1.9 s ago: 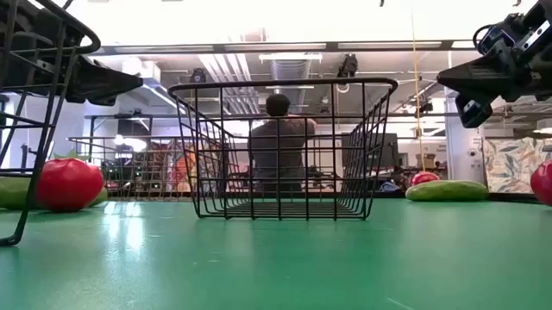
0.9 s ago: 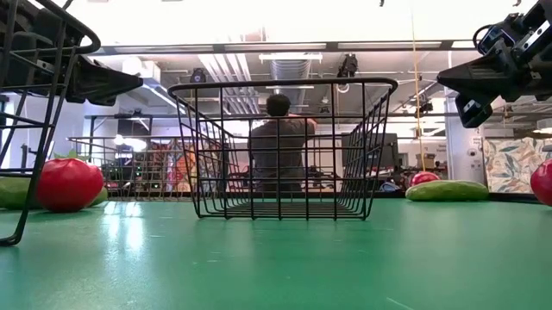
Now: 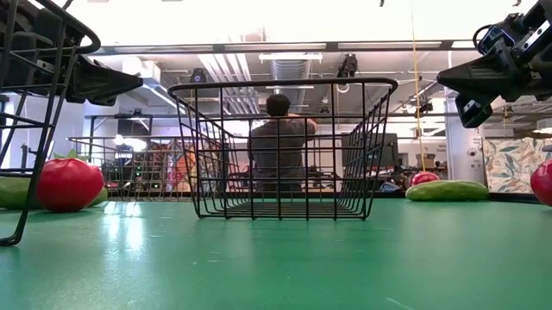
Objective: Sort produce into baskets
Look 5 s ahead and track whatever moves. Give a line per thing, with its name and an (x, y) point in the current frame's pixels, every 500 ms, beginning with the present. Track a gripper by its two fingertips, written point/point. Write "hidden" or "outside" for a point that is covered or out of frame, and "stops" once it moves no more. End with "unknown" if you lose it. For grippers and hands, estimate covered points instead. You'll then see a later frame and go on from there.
red tomato: (548, 183) (548, 183) (548, 183) (548, 183) (548, 183) (548, 183) (548, 183) (548, 183) (548, 183) (549, 183) (537, 171)
robot's right gripper: (439, 83)/(439, 83) (439, 84)/(439, 84) (438, 82)/(438, 82) (427, 50)/(427, 50) (414, 43)/(414, 48) (470, 37)/(475, 60) (513, 20)/(506, 54) outside outside outside outside

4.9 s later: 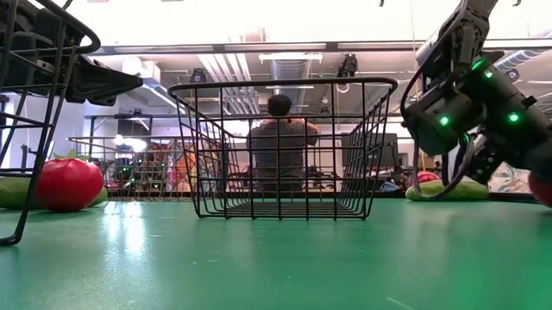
red tomato: (547, 184) (499, 117) (416, 134) (333, 150) (283, 164) (282, 173) (281, 183) stops
red tomato: (425, 184) (425, 184) (425, 184) (425, 184) (425, 184) (425, 184) (425, 184) (421, 184) (416, 183) (411, 183) (376, 174)
robot's right gripper: outside (499, 121)/(504, 123) (311, 32)/(325, 50) (278, 136)/(286, 142) (283, 171)/(293, 174) (314, 61)/(332, 70) (388, 128)/(413, 124) (410, 177)/(434, 169) (414, 200)/(438, 192) (399, 194)/(420, 190) (320, 76)/(337, 91)

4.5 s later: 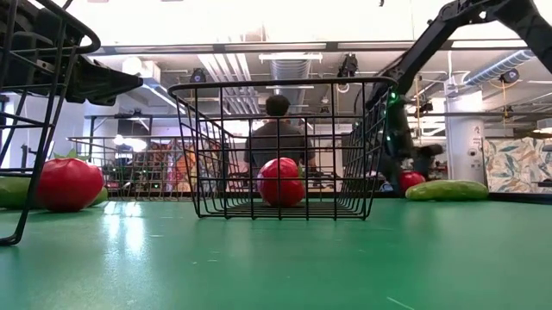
red tomato: (281, 183) (278, 182) (275, 182) (253, 183) stops
red tomato: (411, 183) (376, 174) (340, 165) (309, 169) (308, 179) stops
robot's left gripper: (140, 83)/(138, 82) (140, 83)/(138, 83) (140, 83)/(138, 82) (140, 83)/(138, 83) (140, 83)/(138, 82) (140, 83)/(138, 82) (142, 83)/(140, 82) (135, 14)/(133, 10) (153, 78)/(153, 74) (166, 54)/(166, 38) (98, 114)/(114, 93)
robot's right gripper: (399, 194)/(420, 190) (320, 76)/(337, 91) (295, 93)/(310, 110) (304, 167)/(314, 171) (277, 105)/(288, 111) outside outside outside outside outside outside

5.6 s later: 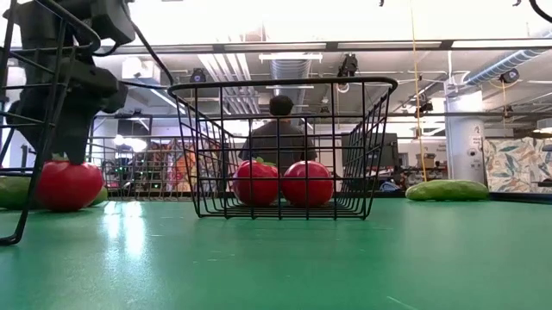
red tomato: (69, 184) (78, 184) (87, 184) (97, 127) (202, 19) (239, 77) (267, 125) (263, 174) (258, 183) stops
robot's left gripper: (56, 174)/(75, 166) (66, 194)/(89, 193) (91, 205)/(115, 206) (111, 154)/(132, 141) (218, 48)/(235, 15) (245, 106)/(268, 86) (268, 151)/(296, 139) (275, 180)/(307, 179) (274, 85)/(297, 76) (134, 59)/(133, 48) (50, 164)/(45, 174)

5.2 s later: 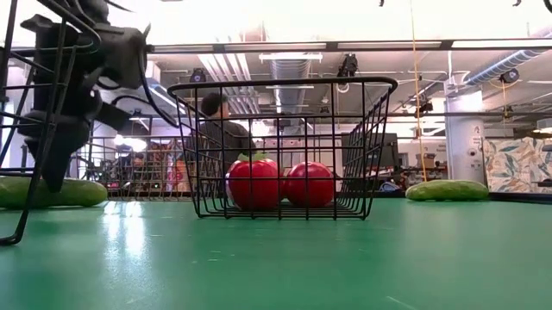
green cucumber: (45, 192) (49, 120) (53, 48) hidden hidden hidden hidden hidden hidden hidden hidden
black wire basket: (22, 116) (22, 116) (22, 116) (22, 116) (22, 116) (25, 116) (32, 117) (38, 119) stops
robot's left gripper: (56, 181)/(54, 191) (64, 206)/(67, 211) (101, 173)/(105, 169) outside outside outside outside outside outside (224, 20)/(237, 6) (234, 63)/(242, 61)
robot's right gripper: outside outside outside outside outside outside outside outside outside (445, 70)/(486, 76) (427, 149)/(465, 161)

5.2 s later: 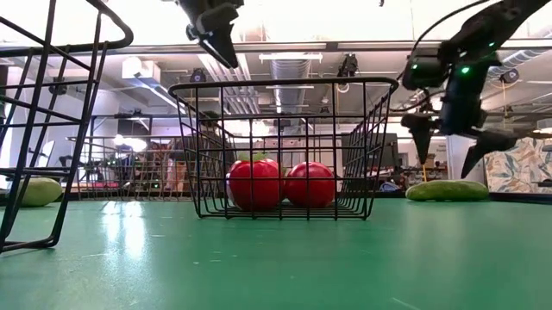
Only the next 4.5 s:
green cucumber: (448, 190) (453, 191) (438, 175) (403, 85) (433, 43) (480, 93) (479, 163) (469, 186) (463, 205) (463, 206)
robot's left gripper: (231, 68)/(237, 68) (218, 81)/(222, 83) (239, 56)/(242, 47) outside outside outside (238, 6)/outside (245, 25)/outside (302, 15)/outside (357, 14)/outside
robot's right gripper: (424, 164)/(460, 176) (434, 192)/(467, 200) (437, 190)/(455, 194) (382, 85)/(394, 91) outside (501, 91)/(475, 106) (542, 135)/(484, 145) outside/(497, 121) outside outside

